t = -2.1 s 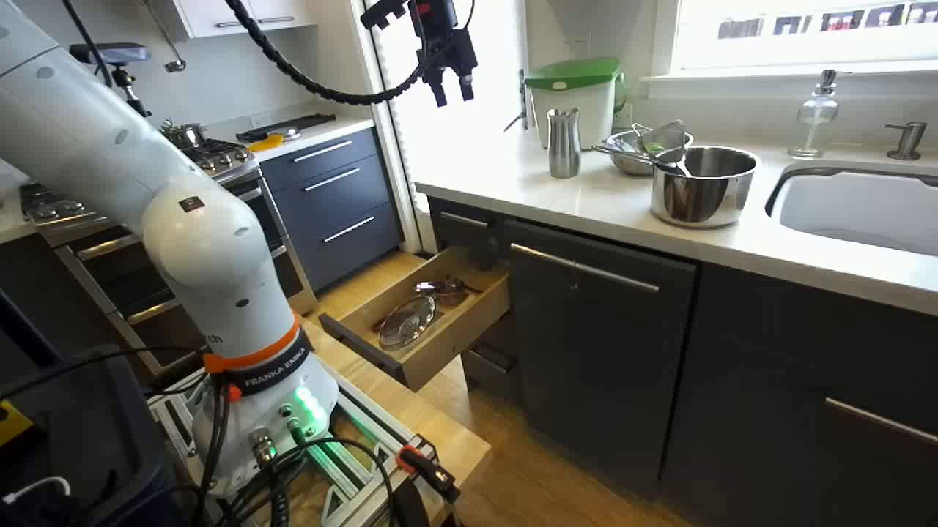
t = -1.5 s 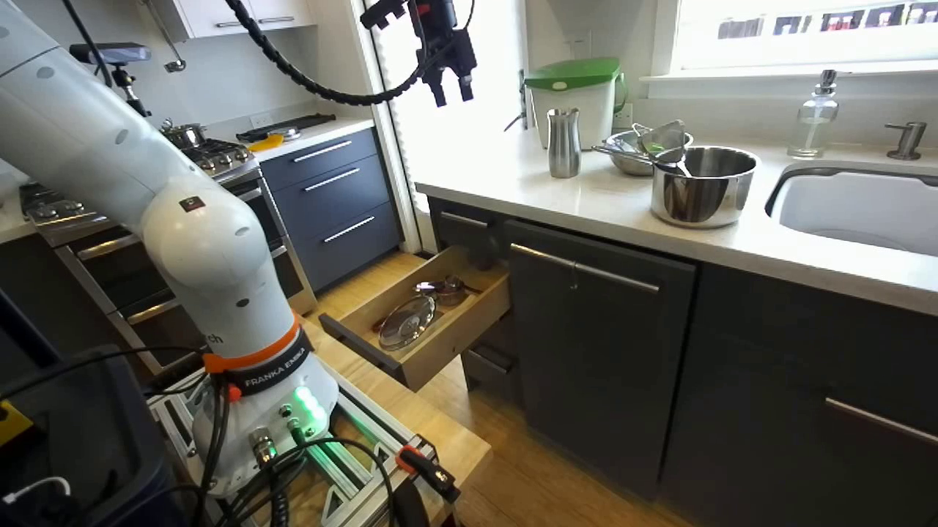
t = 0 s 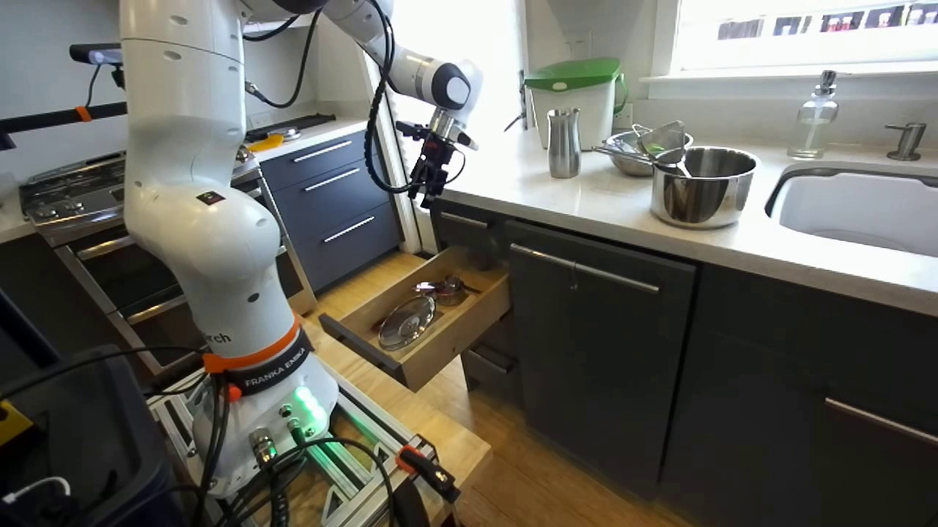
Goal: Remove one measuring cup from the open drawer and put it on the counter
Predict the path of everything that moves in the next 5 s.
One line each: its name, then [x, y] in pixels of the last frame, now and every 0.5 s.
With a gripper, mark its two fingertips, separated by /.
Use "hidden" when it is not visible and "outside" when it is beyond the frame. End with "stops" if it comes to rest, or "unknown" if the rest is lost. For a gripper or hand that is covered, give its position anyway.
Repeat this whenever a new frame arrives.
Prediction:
gripper: [425, 208]/[413, 199] [397, 218]/[387, 209] [359, 241]/[359, 225] [355, 240]/[359, 222] [354, 240]/[359, 222] [362, 241]/[368, 223] [376, 263]/[387, 243] [419, 274]/[425, 252] [420, 276]/[427, 254] [421, 281]/[431, 259] [428, 285]/[440, 264]

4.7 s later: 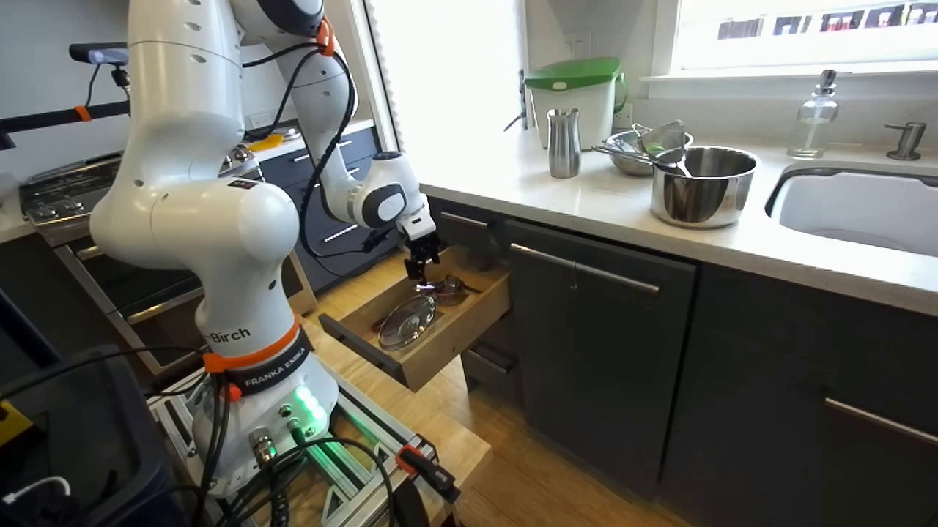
small metal measuring cup: [459, 285] [459, 285] [459, 285] [459, 285] [457, 285] [449, 280] [441, 275] [433, 268] [423, 233] [424, 199] [466, 175]
gripper: [424, 284]/[435, 263] [431, 287]/[446, 267] [439, 289]/[450, 278] [444, 285]/[452, 276] [448, 285]/[450, 284] [449, 284]/[449, 283] [444, 272]/[445, 271] [425, 270]/[425, 270] [415, 232]/[415, 231] [421, 200]/[421, 200] [464, 177]/[464, 177]

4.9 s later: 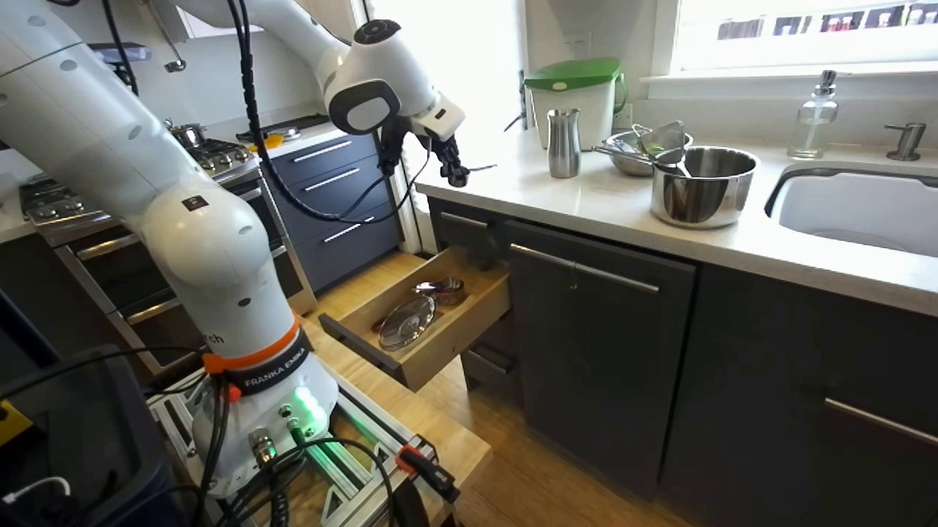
small metal measuring cup: [465, 176] [477, 169] [490, 162] [495, 159] [485, 154] [481, 151] [478, 156] [483, 160] [491, 161] stops
gripper: [462, 178]/[462, 177] [469, 164]/[469, 163] [485, 166]/[485, 166] [490, 162]/[490, 162] [480, 159]/[480, 158] [478, 150]/[478, 150] [479, 162]/[479, 161] [480, 160]/[480, 160] [491, 164]/[491, 163] stops

